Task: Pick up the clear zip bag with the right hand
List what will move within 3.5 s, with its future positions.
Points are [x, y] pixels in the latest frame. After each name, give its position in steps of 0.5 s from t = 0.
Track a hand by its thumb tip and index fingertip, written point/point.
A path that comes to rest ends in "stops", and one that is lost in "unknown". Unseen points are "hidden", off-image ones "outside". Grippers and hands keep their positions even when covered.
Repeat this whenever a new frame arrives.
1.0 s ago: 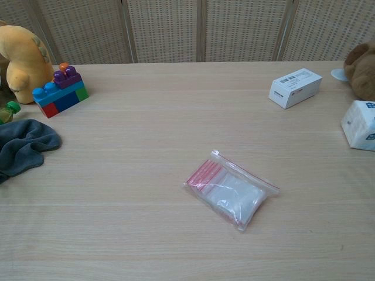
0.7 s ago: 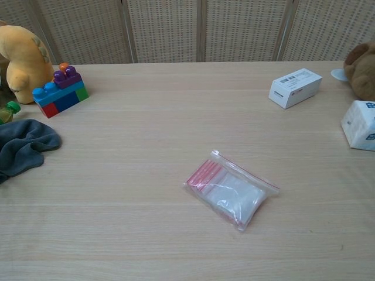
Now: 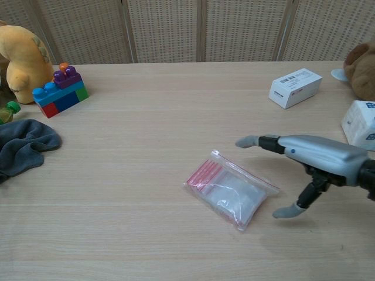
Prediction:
clear zip bag: [230, 190] [230, 190] [230, 190] [229, 190] [242, 202] [243, 169] [228, 104] [216, 68]
five-fingered robot hand: [274, 215]/[236, 144] [238, 226]/[201, 152] [231, 227]/[196, 158] [230, 222]/[199, 154] [226, 215]/[214, 180] [221, 177]/[214, 148] [204, 111]/[198, 83] [190, 74]/[185, 46]

